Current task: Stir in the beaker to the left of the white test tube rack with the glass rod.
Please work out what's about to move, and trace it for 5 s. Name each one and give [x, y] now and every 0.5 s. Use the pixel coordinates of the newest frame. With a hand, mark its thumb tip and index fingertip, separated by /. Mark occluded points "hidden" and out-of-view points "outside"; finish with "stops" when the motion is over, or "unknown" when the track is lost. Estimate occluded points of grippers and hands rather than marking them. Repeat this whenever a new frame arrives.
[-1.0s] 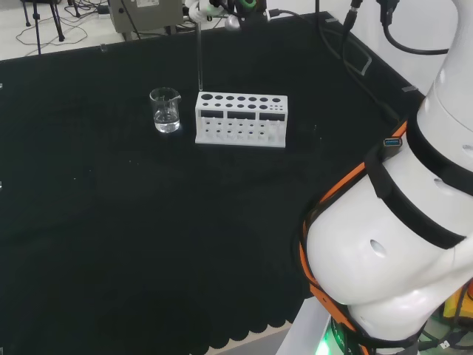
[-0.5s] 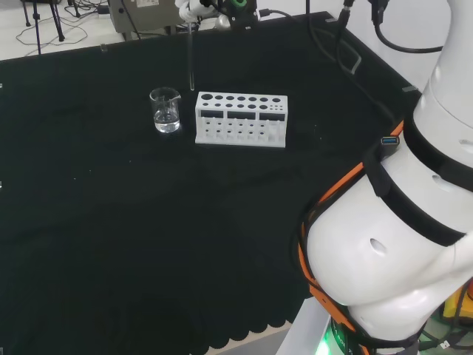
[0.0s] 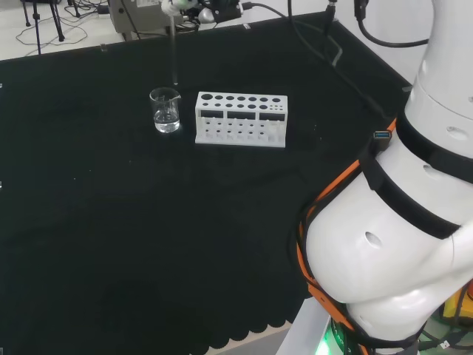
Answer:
glass stirring rod: [174, 44] [150, 41] [155, 50] [162, 58] [166, 65] [167, 69] [170, 73] [171, 79] [161, 80] [161, 80] [168, 79]
five-fingered robot hand: [172, 11]/[166, 7] [149, 8]/[143, 4] [154, 17]/[148, 13] [160, 25]/[154, 21] [165, 32]/[159, 28] [166, 37]/[160, 32] [169, 41]/[163, 36] [170, 47]/[164, 43] [160, 48]/[154, 44] [160, 48]/[154, 43] [166, 47]/[160, 42]

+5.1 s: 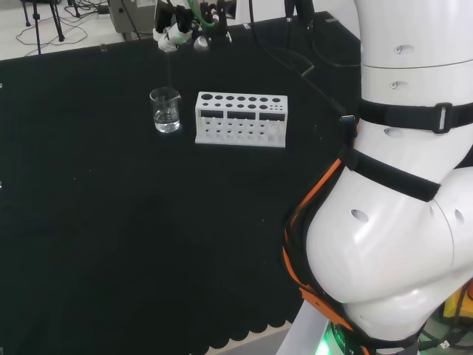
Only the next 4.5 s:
glass stirring rod: [169, 78] [157, 81] [163, 80] [164, 84] [162, 86] [154, 77] [161, 77] stops
five-fingered robot hand: [168, 47]/[161, 42] [154, 50]/[149, 45] [161, 48]/[155, 44] [162, 53]/[156, 49] [160, 54]/[154, 50] [151, 44]/[145, 40] [159, 44]/[153, 40] stops

